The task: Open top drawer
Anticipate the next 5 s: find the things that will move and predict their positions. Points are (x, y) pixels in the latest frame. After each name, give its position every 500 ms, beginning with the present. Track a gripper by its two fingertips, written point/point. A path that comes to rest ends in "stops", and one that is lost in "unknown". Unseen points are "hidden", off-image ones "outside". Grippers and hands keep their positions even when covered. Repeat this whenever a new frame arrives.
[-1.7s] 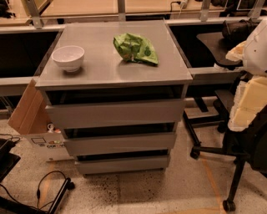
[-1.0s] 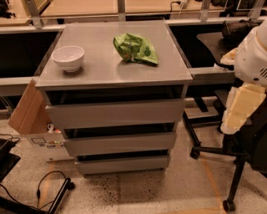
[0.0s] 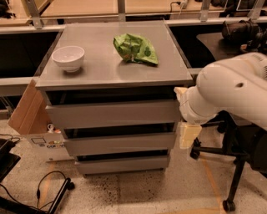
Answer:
gray drawer: (116, 92) (116, 92) (116, 92) (116, 92) (116, 92) (116, 97) (116, 101) stops
robot gripper with yellow fingers: (184, 147)/(176, 89) (172, 145)/(165, 94) (165, 142)/(160, 95) (160, 137)/(158, 94) (156, 132)/(155, 93) (157, 128)/(157, 102) (158, 125)/(158, 112) (159, 127)/(159, 116) (159, 138)/(159, 110) (159, 146)/(159, 107) (159, 143)/(159, 112)

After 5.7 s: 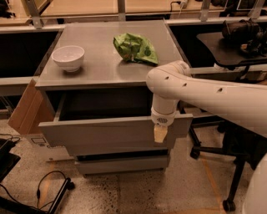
gray drawer: (116, 104) (116, 104) (116, 104) (116, 104) (116, 105) (116, 107) (116, 109) (116, 111) (116, 112) (116, 112) (117, 114)
robot gripper with yellow fingers: (159, 140)/(159, 118) (158, 146)/(159, 114) (158, 152)/(159, 110) (159, 142)/(159, 117) (159, 134)/(160, 120) (160, 129)/(160, 122) (160, 132)/(160, 121) (159, 138)/(160, 119) (157, 154)/(158, 110) (159, 162)/(161, 117) (158, 172)/(162, 130)

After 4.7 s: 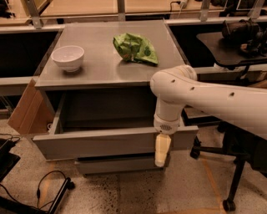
gray drawer: (116, 112) (117, 118) (117, 127) (117, 133) stops
robot gripper with yellow fingers: (160, 165)/(161, 120) (158, 170)/(162, 135) (157, 171)/(160, 145) (154, 174)/(157, 149) (152, 176)/(157, 146) (150, 182)/(155, 135) (148, 183)/(151, 126) (154, 163)/(154, 115) (169, 134)/(168, 116) (174, 126)/(173, 123) (174, 127)/(172, 124)

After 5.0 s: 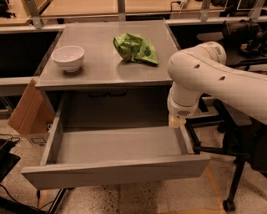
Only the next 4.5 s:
gray drawer: (117, 132) (117, 132) (117, 132) (117, 135) (117, 141) (117, 141) (117, 141) (118, 153) stops
robot gripper with yellow fingers: (174, 127)/(172, 124) (170, 136)/(169, 133) (169, 149)/(168, 145) (169, 159)/(168, 155) (170, 163)/(169, 159) (170, 164)/(169, 157) (169, 168)/(169, 150) (172, 186)/(173, 134) (171, 177)/(172, 138) (171, 168)/(172, 143)

